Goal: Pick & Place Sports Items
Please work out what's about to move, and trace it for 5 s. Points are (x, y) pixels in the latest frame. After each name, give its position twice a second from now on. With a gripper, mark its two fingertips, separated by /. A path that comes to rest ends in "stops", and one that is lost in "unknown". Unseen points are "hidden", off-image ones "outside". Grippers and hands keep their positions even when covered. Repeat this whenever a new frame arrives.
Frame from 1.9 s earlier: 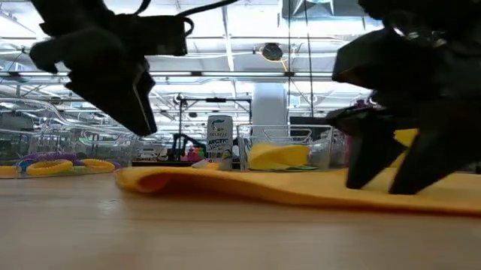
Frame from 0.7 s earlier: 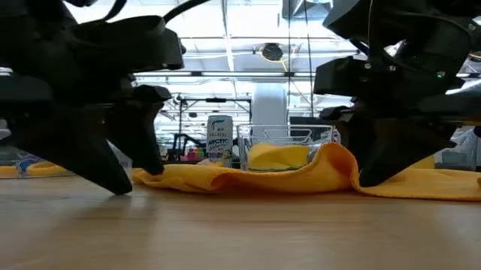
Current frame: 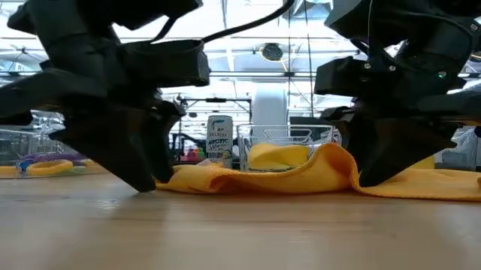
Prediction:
orange-yellow cloth: (323, 177) (316, 176) (301, 177) (280, 181) (269, 184) (266, 185) stops
left gripper: (148, 191)/(166, 181) (122, 190)/(134, 184) (74, 192)/(82, 188) (15, 187)/(24, 184) (2, 170)/(18, 170) (3, 157)/(38, 169) (36, 151)/(86, 165) (95, 154)/(129, 163) (141, 157)/(163, 163) (141, 163)/(163, 165) (141, 168)/(162, 168)
right gripper: (356, 178)/(365, 186) (360, 178)/(369, 186) (365, 178)/(384, 186) (371, 179)/(403, 184) (376, 180)/(407, 184) (385, 178)/(418, 183) (349, 137)/(371, 137) (310, 121)/(337, 121) (279, 114)/(309, 115) (276, 142)/(303, 146) (273, 171)/(297, 178)

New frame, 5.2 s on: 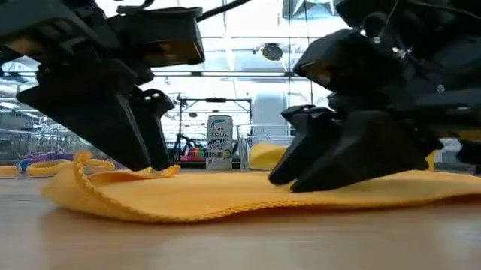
orange-yellow cloth: (265, 188) (338, 202) (344, 200) (346, 199) (346, 199) (316, 204) (283, 207) (263, 208) stops
left gripper: (141, 170)/(162, 170) (153, 171)/(173, 170) (207, 158)/(218, 154) (219, 170)/(225, 165) (211, 184)/(219, 181) (153, 188)/(165, 185) (124, 172)/(143, 172) (138, 160)/(157, 160) (213, 151)/(226, 149) (268, 156)/(274, 152) (252, 175)/(258, 175)
right gripper: (272, 182)/(295, 191) (380, 177)/(462, 176) (363, 142)/(417, 145) (340, 137)/(362, 146) (384, 155)/(398, 167) (378, 157)/(389, 168) (373, 160)/(383, 170) (379, 162)/(391, 171) (402, 162)/(418, 169) (422, 173)/(439, 180) (406, 175)/(422, 179)

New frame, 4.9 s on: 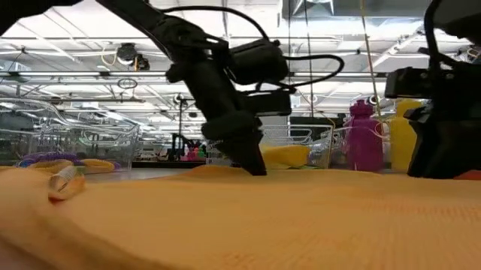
orange-yellow cloth: (263, 208) (252, 204) (249, 203) (246, 203) stops
left gripper: (258, 175)/(265, 175) (228, 175)/(234, 175) (219, 168)/(225, 166) (211, 160)/(216, 157) (198, 154)/(202, 151) (191, 145)/(196, 142) (202, 138)/(207, 135) (206, 148)/(211, 145) (210, 157)/(214, 154) (212, 173)/(216, 170) (213, 174)/(218, 173)
right gripper: (411, 175)/(428, 178) (386, 174)/(396, 179) (373, 161)/(383, 167) (360, 149)/(369, 155) (344, 140)/(352, 146) (327, 139)/(332, 144) (320, 141)/(325, 146) (322, 145)/(327, 151) (325, 149)/(329, 157) (329, 156)/(333, 163) (338, 166)/(344, 170)

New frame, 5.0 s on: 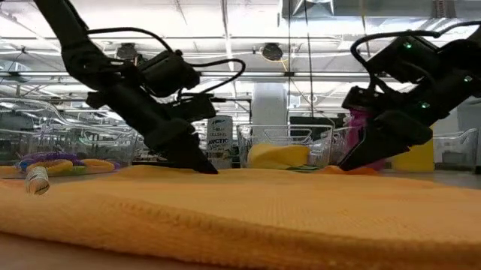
orange-yellow cloth: (244, 202) (244, 202) (244, 202) (244, 202) (246, 202) (248, 196) (248, 192) (248, 188) (248, 184) (248, 174) (248, 171)
left gripper: (213, 174)/(218, 173) (213, 174)/(218, 173) (213, 174)/(218, 173) (213, 174)/(219, 173) (213, 174)/(219, 173) (207, 173)/(213, 171) (201, 160)/(207, 157) (195, 145)/(201, 140) (189, 129)/(195, 124) (176, 112)/(183, 106) (147, 105)/(156, 98)
right gripper: (338, 166)/(344, 170) (340, 167)/(346, 171) (339, 168)/(344, 171) (338, 168)/(343, 171) (334, 172)/(339, 175) (332, 171)/(337, 174) (338, 154)/(344, 158) (347, 133)/(352, 138) (356, 112)/(361, 118) (375, 88)/(380, 94) (376, 93)/(382, 101)

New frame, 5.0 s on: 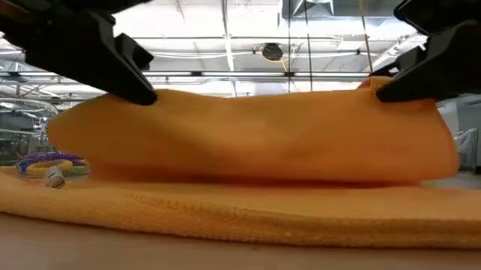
orange-yellow cloth: (248, 171) (245, 169) (244, 180) (244, 193) (244, 193) (244, 193) (247, 187) (248, 192) (248, 197) (252, 193) (261, 186)
left gripper: (147, 105)/(156, 98) (138, 97)/(147, 90) (139, 99)/(149, 92) (152, 110)/(161, 104) (174, 141)/(187, 135) (141, 153)/(160, 145) (58, 177)/(81, 168) outside outside (178, 159)/(189, 155) (192, 164)/(203, 160)
right gripper: (376, 93)/(382, 101) (392, 92)/(398, 100) (401, 98)/(413, 102) (405, 114)/(419, 112) (369, 130)/(405, 125) (356, 144)/(394, 141) (355, 146)/(392, 145) (355, 146)/(392, 145) (359, 143)/(402, 140) (362, 144)/(405, 139) (355, 154)/(384, 154)

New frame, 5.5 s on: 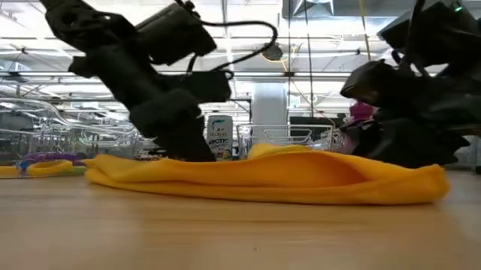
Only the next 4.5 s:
orange-yellow cloth: (271, 178) (283, 178) (312, 181) (333, 180) (342, 179) stops
left gripper: (206, 169)/(216, 164) (195, 126)/(203, 121) (160, 127)/(169, 122) (178, 121)/(188, 117) (189, 120)/(199, 113) (190, 124)/(207, 111) (182, 153)/(208, 133) (179, 160)/(209, 145) (184, 167)/(214, 157) (202, 170)/(236, 165)
right gripper: (348, 164)/(362, 170) (362, 164)/(381, 170) (387, 161)/(410, 168) (406, 141)/(431, 146) (414, 131)/(439, 135) (420, 128)/(449, 132) (425, 127)/(456, 131) stops

